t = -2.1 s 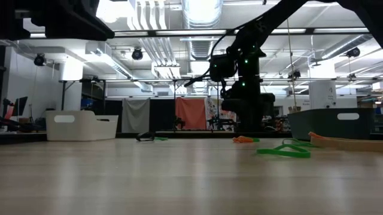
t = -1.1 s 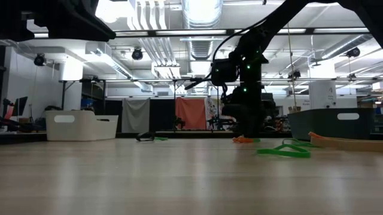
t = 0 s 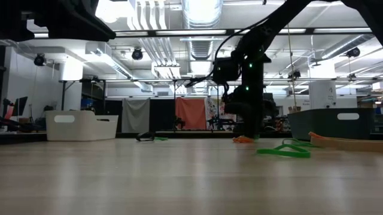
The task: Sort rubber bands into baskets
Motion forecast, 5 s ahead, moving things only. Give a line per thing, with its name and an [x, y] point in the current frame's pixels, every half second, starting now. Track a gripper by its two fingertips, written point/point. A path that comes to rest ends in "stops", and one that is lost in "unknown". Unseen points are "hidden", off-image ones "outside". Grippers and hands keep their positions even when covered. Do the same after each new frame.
green rubber band: [250, 139] [249, 140] [249, 140] [249, 140] [249, 138] [244, 126] [251, 85] [321, 66] [311, 79] [300, 92] [317, 98]
robot's left gripper: [114, 37]/[109, 39] [115, 34]/[111, 36] [115, 34]/[111, 35] [115, 34]/[111, 35] [114, 37]/[110, 38] [115, 35]/[111, 37] [116, 32]/[112, 33] [118, 25]/[115, 26] [122, 13]/[118, 14] [123, 9]/[120, 9] [123, 9]/[120, 9]
robot's right gripper: [252, 136]/[252, 136] [246, 110]/[246, 110] [249, 130]/[252, 129] [248, 139]/[254, 138] [251, 141]/[251, 141] [247, 117]/[247, 117] [255, 79]/[255, 79] [326, 58]/[326, 58] [338, 70]/[338, 70] [307, 82]/[307, 82] [319, 89]/[321, 87]

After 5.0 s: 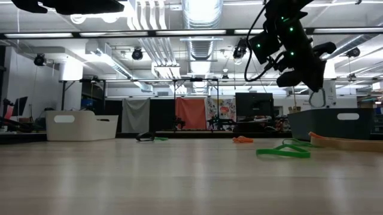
wide black rubber band: [145, 137] [145, 137] [145, 137] [145, 137] [145, 137] [145, 137] [145, 137] [144, 137] [151, 131] [205, 53] [212, 40]
robot's left gripper: [123, 9]/[120, 9] [123, 9]/[120, 8] [129, 16]/[124, 13] [157, 53]/[155, 52] [154, 92]/[154, 92] [142, 118]/[143, 119] [147, 130]/[150, 133] [142, 134]/[146, 138] [150, 129]/[150, 129] [205, 54]/[205, 54] [213, 37]/[213, 37]
robot's right gripper: [319, 89]/[321, 87] [296, 91]/[303, 86] [242, 53]/[245, 58] [249, 49]/[250, 54] [252, 56]/[252, 59] [250, 57]/[251, 58] [250, 56]/[251, 58] [251, 57]/[252, 59] [252, 58]/[252, 59] [237, 60]/[240, 62] [219, 35]/[223, 41]

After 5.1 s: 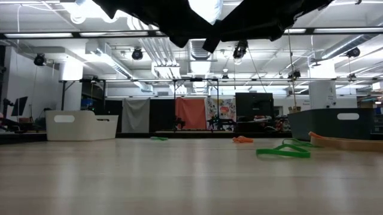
wide black rubber band: [213, 37] [216, 30] [221, 29] [279, 25] [353, 19] hidden hidden hidden hidden hidden hidden
robot's left gripper: [215, 34]/[215, 34] [219, 26]/[219, 26] [217, 29]/[217, 28] [212, 42]/[211, 37] [194, 46]/[193, 43] [187, 34]/[186, 30] [183, 36]/[181, 32] [179, 32]/[176, 25] [174, 46]/[171, 42] [169, 49]/[166, 44] [159, 47]/[155, 43]
robot's right gripper: [217, 32]/[222, 38] [212, 22]/[216, 27] [215, 28]/[215, 28] [263, 31]/[263, 31] outside outside outside [304, 7]/[301, 13] [276, 2]/[278, 5] [261, 54]/[262, 55] [273, 86]/[272, 89]

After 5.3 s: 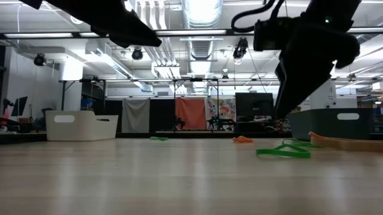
green rubber band: [284, 151] [284, 152] [286, 152] [278, 125] [259, 78] [287, 90] [315, 102] [317, 106] [314, 108] [309, 109] hidden
robot's left gripper: [158, 43]/[154, 39] [158, 39]/[154, 34] stops
robot's right gripper: [278, 116]/[276, 115] [290, 153]/[287, 148] [286, 156]/[285, 156] [273, 131]/[273, 131] [254, 79]/[254, 79] [301, 86]/[301, 86] [319, 94]/[320, 93] [312, 101]/[318, 93] [311, 102]/[318, 92] [305, 104]/[315, 94] [304, 104]/[314, 95]

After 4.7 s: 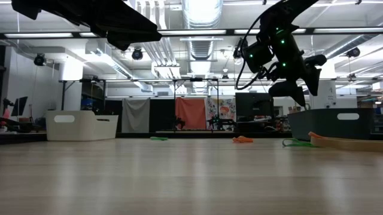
wide tan rubber band: [349, 144] [349, 144] [349, 144] [349, 144] [349, 144] [349, 144] [343, 140] [290, 107] [237, 73] [207, 42] [198, 60]
orange rubber band: [330, 137] [330, 137] [330, 137] [330, 137] [330, 137] [330, 137] [326, 138] [302, 143] [277, 147] [272, 148] [272, 148]
robot's left gripper: [159, 37]/[155, 31] [159, 37]/[155, 31] [159, 37]/[155, 31] [159, 37]/[155, 31] [159, 37]/[155, 31] [159, 37]/[155, 31] [159, 37]/[155, 31] [159, 36]/[156, 30] [160, 36]/[156, 31] [164, 24]/[160, 18] [164, 36]/[165, 26]
robot's right gripper: [305, 104]/[315, 94] [299, 106]/[310, 97] [259, 108]/[268, 106] [276, 102]/[280, 103] [340, 116]/[341, 113] [373, 149]/[374, 143] [369, 157]/[370, 155] [343, 138]/[343, 138] [240, 52]/[240, 52] [195, 14]/[195, 14] [181, 26]/[181, 26]

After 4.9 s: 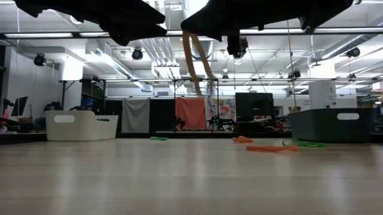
wide tan rubber band: [198, 63] [197, 53] [191, 51] [184, 51] [180, 51] [177, 53] [151, 61] [109, 77] [95, 95] [92, 105] hidden
robot's left gripper: [165, 32]/[163, 21] [167, 40]/[169, 29] [178, 41]/[180, 31] [182, 35]/[182, 31] [181, 26]/[181, 26] [177, 20]/[177, 20] [158, 25]/[158, 25] [121, 57]/[121, 57] [102, 82]/[102, 82] [98, 89]/[100, 90] [92, 86]/[101, 90]
robot's right gripper: [182, 26]/[182, 26] [180, 18]/[180, 18] [179, 17]/[179, 17] [179, 16]/[179, 16] [179, 24]/[181, 26] [189, 32]/[196, 45] [196, 47]/[207, 61] [198, 51]/[208, 64] [199, 54]/[209, 67] [200, 56]/[210, 68] [201, 58]/[211, 70]

